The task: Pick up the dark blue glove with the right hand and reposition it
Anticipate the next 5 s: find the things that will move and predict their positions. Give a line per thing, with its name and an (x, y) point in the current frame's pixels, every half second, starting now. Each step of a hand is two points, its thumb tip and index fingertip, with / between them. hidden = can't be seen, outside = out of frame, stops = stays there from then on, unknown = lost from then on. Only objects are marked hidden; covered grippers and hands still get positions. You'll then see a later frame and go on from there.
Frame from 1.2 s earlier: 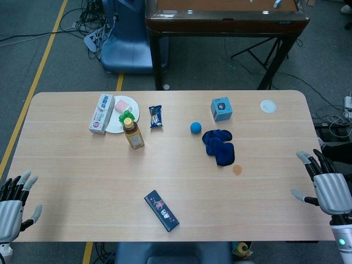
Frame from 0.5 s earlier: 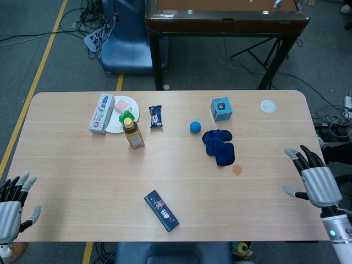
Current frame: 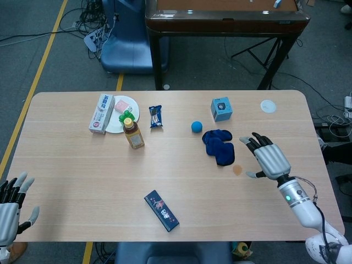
dark blue glove: (219, 146) (219, 146) (219, 146) (219, 146) (221, 144) (247, 150) (247, 164) (243, 173) (243, 169) (240, 168) (232, 182)
left robot hand: (37, 207)/(33, 179) (34, 209)/(30, 180) (32, 209)/(28, 180) (29, 210)/(24, 181) (29, 210)/(24, 182) (34, 209)/(29, 181) (34, 209)/(29, 181) (33, 210)/(28, 182) stops
right robot hand: (247, 173)/(240, 139) (230, 163)/(223, 132) (220, 157)/(215, 131) (217, 148)/(214, 135) (222, 141)/(222, 133) (254, 146)/(255, 137) (254, 160)/(253, 151) (246, 168)/(245, 160) (246, 162)/(244, 154) (243, 162)/(240, 154) (233, 176)/(230, 168)

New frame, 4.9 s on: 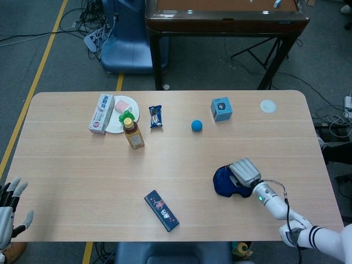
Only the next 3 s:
dark blue glove: (231, 182) (239, 176) (248, 167) (229, 177) (203, 178) (187, 175) (189, 177)
right robot hand: (231, 177)/(228, 168) (244, 170)/(241, 162) (254, 160)/(252, 152) (231, 173)/(227, 165) (206, 173)/(203, 164) (198, 170)/(193, 157) (211, 175)/(198, 144)

